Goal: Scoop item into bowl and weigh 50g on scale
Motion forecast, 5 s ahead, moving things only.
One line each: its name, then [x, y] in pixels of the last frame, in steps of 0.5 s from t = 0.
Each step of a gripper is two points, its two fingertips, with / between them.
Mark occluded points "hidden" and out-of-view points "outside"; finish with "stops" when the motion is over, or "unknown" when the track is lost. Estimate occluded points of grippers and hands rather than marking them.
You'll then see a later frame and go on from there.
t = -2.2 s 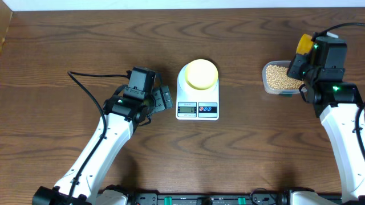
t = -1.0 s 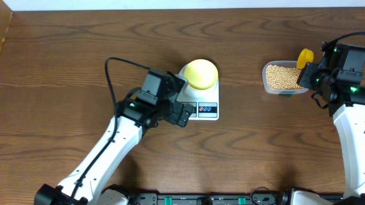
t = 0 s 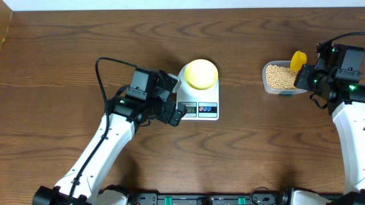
yellow scoop: [299, 64] [298, 64] [298, 67] [295, 72] [290, 73] [286, 75] [286, 77] [288, 75] [291, 71] [283, 67] [250, 64]
robot's right gripper: [302, 73]/[302, 73] [301, 73]/[301, 73] [302, 74]/[302, 74] [298, 81]/[298, 81] [295, 81]/[295, 81] [288, 81]/[288, 81] [294, 87]/[294, 87] [302, 89]/[302, 89] [310, 87]/[310, 87] [299, 82]/[299, 82] [266, 75]/[266, 75]

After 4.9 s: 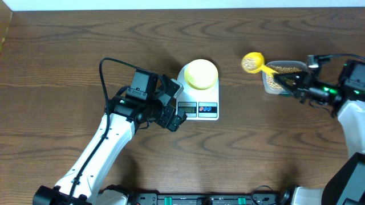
yellow scoop: [257, 65] [223, 63] [214, 65] [212, 67] [211, 66] [206, 65] [210, 61] [270, 64] [288, 71] [292, 74] [289, 75]
robot's right gripper: [273, 76]/[273, 76] [238, 72]/[238, 72] [224, 75]/[224, 75] [224, 78]/[224, 78] [220, 76]/[220, 76] [215, 78]/[215, 78] [216, 76]/[216, 76] [276, 74]/[276, 74] [300, 82]/[300, 82] [297, 82]/[297, 82] [288, 87]/[288, 87]

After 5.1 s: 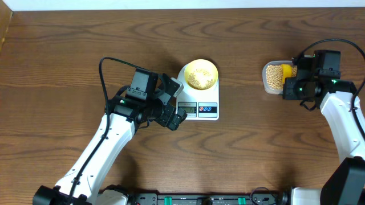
yellow scoop: [287, 75] [283, 77] [286, 76] [288, 75] [290, 73] [285, 69] [281, 65] [270, 60] [237, 52] [218, 52] [218, 51]
robot's right gripper: [286, 87]/[286, 87] [286, 89]/[286, 89] [289, 88]/[289, 88] [291, 86]/[291, 86] [298, 84]/[298, 84] [299, 82]/[299, 82] [297, 77]/[297, 77] [284, 74]/[284, 74] [253, 63]/[253, 63] [229, 66]/[229, 66] [232, 64]/[232, 64]

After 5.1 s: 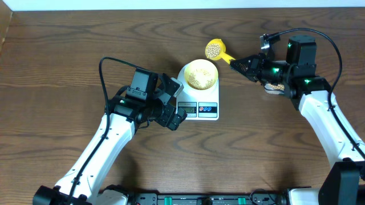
yellow scoop: [218, 51] [218, 53] [216, 56] [213, 58] [212, 63] [211, 66] [209, 68] [205, 67] [205, 65] [202, 66] [222, 55]
robot's right gripper: [232, 64]/[232, 64] [232, 67]/[232, 67] [232, 69]/[232, 69] [227, 71]/[227, 71] [224, 76]/[224, 76] [222, 79]/[222, 79] [223, 79]/[223, 79] [218, 78]/[218, 78] [219, 77]/[219, 77] [215, 79]/[215, 79] [231, 66]/[231, 66]

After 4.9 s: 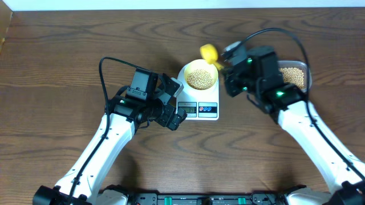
yellow scoop: [212, 56] [276, 52] [293, 72] [286, 75] [281, 77] [284, 75] [287, 73] [291, 71] [294, 68] [274, 61] [244, 50]
robot's right gripper: [224, 70]/[224, 70] [288, 73]/[288, 73] [294, 86]/[294, 86] [283, 87]/[283, 87] [278, 87]/[278, 87] [285, 85]/[285, 85] [296, 83]/[296, 83] [308, 83]/[308, 83] [306, 81]/[306, 81] [285, 74]/[285, 74] [257, 63]/[257, 63]

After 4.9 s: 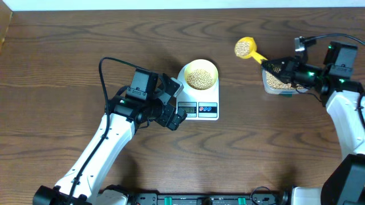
yellow scoop: [249, 50] [226, 50] [215, 54] [208, 59] [206, 64] [208, 63] [209, 63] stops
robot's right gripper: [262, 64]/[262, 64] [240, 63]/[240, 63] [226, 67]/[226, 67] [223, 71]/[223, 71] [219, 77]/[219, 77] [221, 75]/[221, 75] [222, 77]/[222, 77] stops

